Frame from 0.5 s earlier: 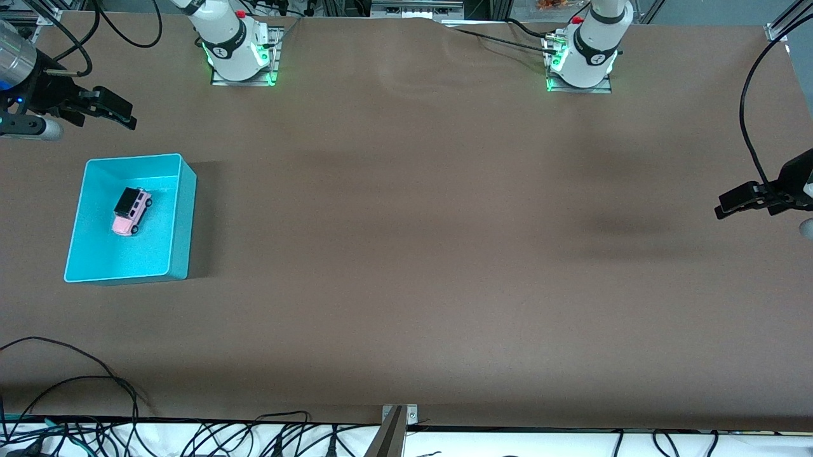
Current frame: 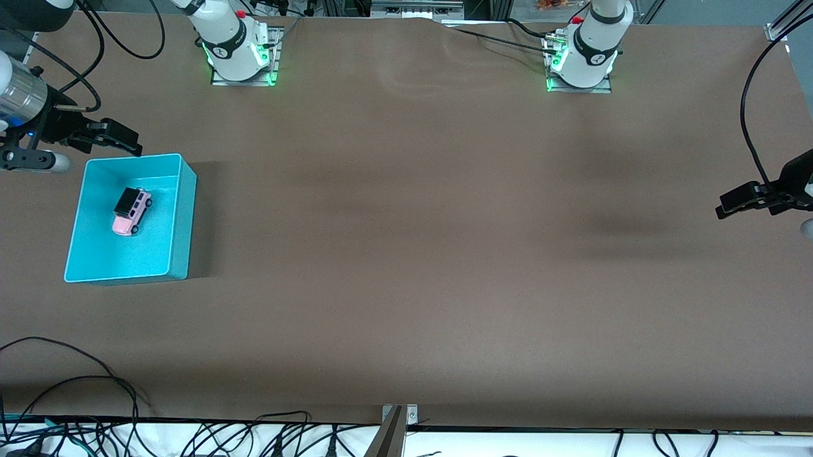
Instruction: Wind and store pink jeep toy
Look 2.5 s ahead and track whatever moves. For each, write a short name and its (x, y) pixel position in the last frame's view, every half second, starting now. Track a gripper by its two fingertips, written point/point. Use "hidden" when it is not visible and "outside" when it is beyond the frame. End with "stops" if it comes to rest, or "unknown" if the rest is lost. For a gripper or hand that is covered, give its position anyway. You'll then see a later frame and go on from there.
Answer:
robot's right gripper: (91, 149)/(137, 151) (76, 154)/(125, 157) (76, 157)/(125, 160) stops

